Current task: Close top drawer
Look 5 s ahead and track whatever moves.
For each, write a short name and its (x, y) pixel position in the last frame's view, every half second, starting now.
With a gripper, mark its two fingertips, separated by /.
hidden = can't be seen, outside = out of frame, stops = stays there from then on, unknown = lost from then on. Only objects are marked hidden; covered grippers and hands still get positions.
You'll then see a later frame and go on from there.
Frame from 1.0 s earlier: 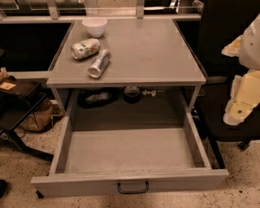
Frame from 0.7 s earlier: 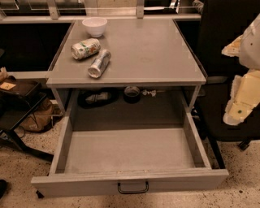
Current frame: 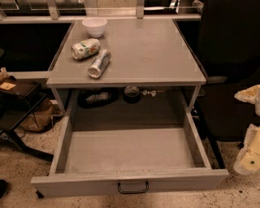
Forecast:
gray drawer with black handle: (130, 141) (130, 141) (130, 141) (130, 141) (130, 141) (130, 140) (130, 139) (129, 136) (129, 129) (129, 114) (129, 111)
robot gripper: (235, 96)/(240, 171) (238, 108)/(242, 183) (234, 131)/(240, 194) (227, 161)/(238, 205) (219, 176)/(231, 206) (208, 181)/(222, 206) (194, 182)/(210, 206) (181, 178)/(198, 206) (173, 166)/(186, 206) (159, 150)/(171, 199) (157, 142)/(170, 183)

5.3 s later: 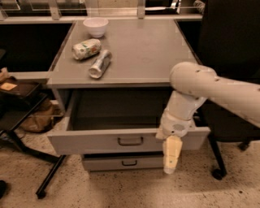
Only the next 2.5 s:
gray drawer with black handle: (129, 109) (128, 103) (128, 98) (128, 93) (128, 91) (128, 89)
robot gripper: (156, 136)/(169, 172) (156, 129)/(167, 163) (155, 121)/(166, 155) (154, 115)/(164, 148) (153, 114)/(162, 144) (152, 113)/(160, 140)

